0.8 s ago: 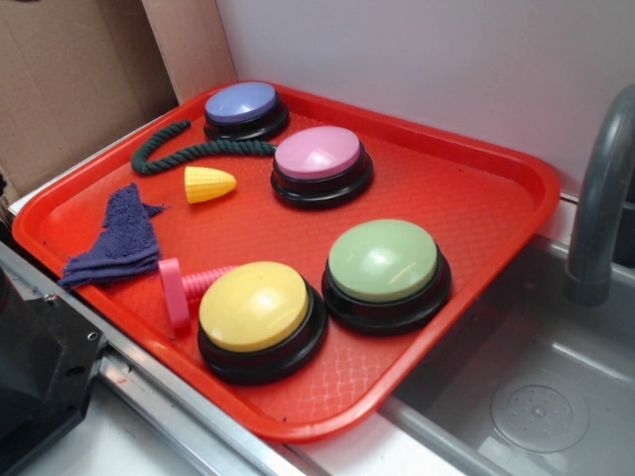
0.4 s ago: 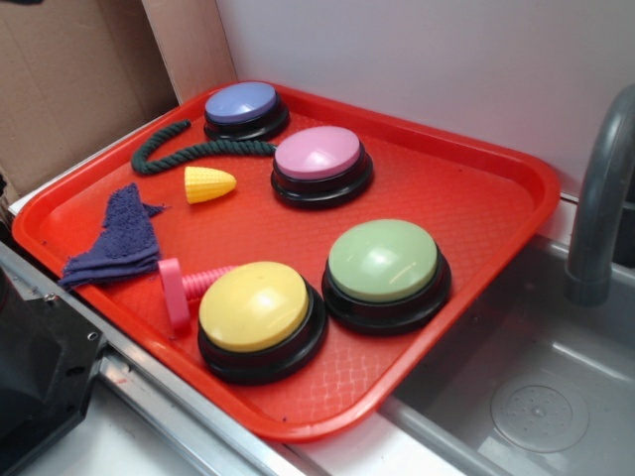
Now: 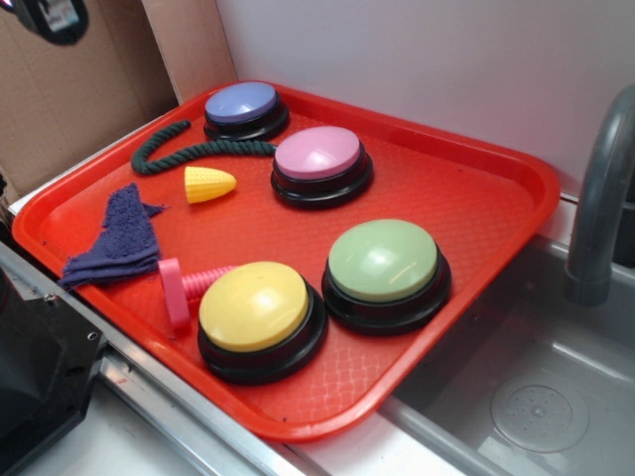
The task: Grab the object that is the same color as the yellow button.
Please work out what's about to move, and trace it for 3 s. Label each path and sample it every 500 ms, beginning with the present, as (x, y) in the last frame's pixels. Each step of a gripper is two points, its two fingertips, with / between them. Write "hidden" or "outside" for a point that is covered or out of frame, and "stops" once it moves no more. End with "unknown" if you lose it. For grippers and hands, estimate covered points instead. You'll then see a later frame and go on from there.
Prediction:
yellow toy corn piece: (208, 184) (208, 184) (208, 184) (206, 185) (204, 186) (199, 186) (185, 178)
robot's right gripper: (33, 13)/(76, 38) (99, 59)/(129, 101) (151, 99)/(175, 145) (204, 151)/(221, 196) (209, 174)/(225, 217) (202, 183)/(214, 212) (177, 144)/(197, 168)

